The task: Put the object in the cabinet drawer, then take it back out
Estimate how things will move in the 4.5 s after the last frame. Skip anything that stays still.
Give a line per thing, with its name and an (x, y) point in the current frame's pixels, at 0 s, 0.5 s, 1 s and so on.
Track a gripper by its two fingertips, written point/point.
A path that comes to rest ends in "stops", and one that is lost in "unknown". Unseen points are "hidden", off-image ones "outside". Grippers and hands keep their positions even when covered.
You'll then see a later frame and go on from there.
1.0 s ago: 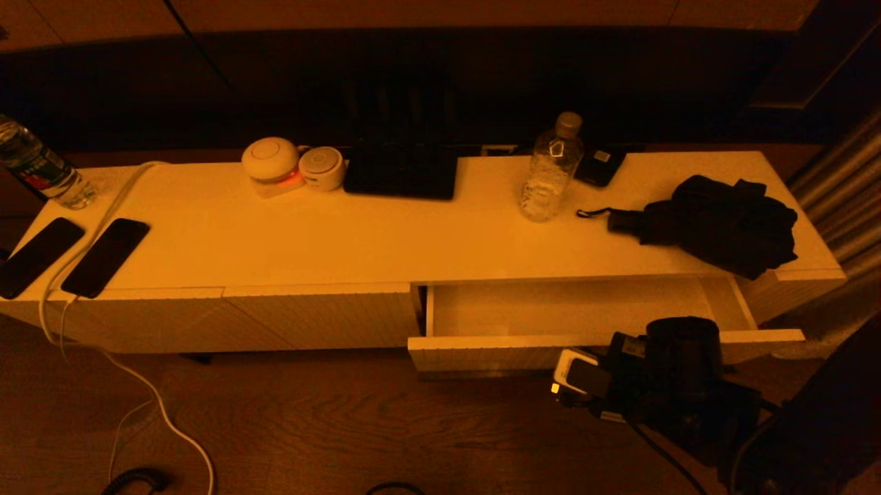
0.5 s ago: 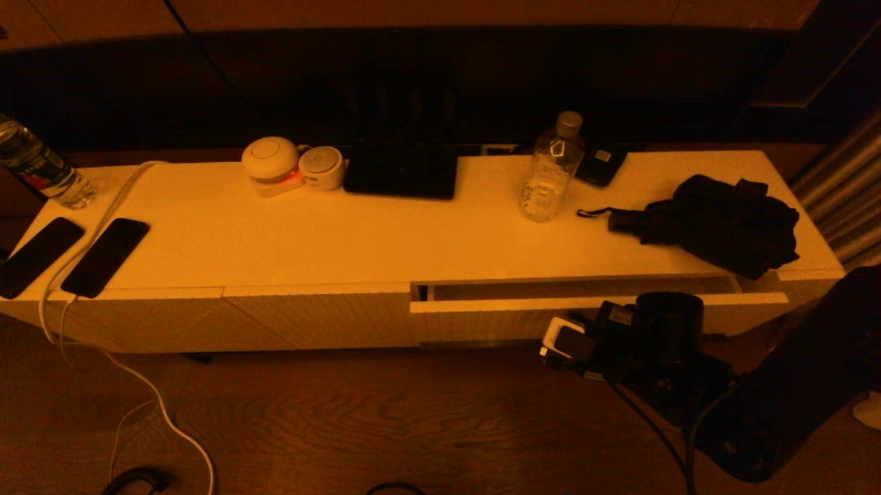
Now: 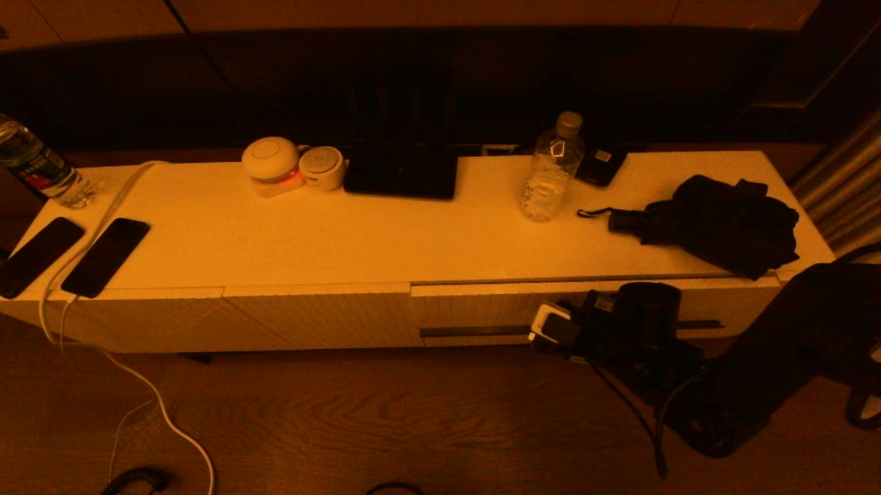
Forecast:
robot's right gripper: (557, 303)/(557, 302) (560, 293)/(560, 292) (609, 289)/(610, 288) (765, 343)/(766, 342) outside outside outside outside outside outside

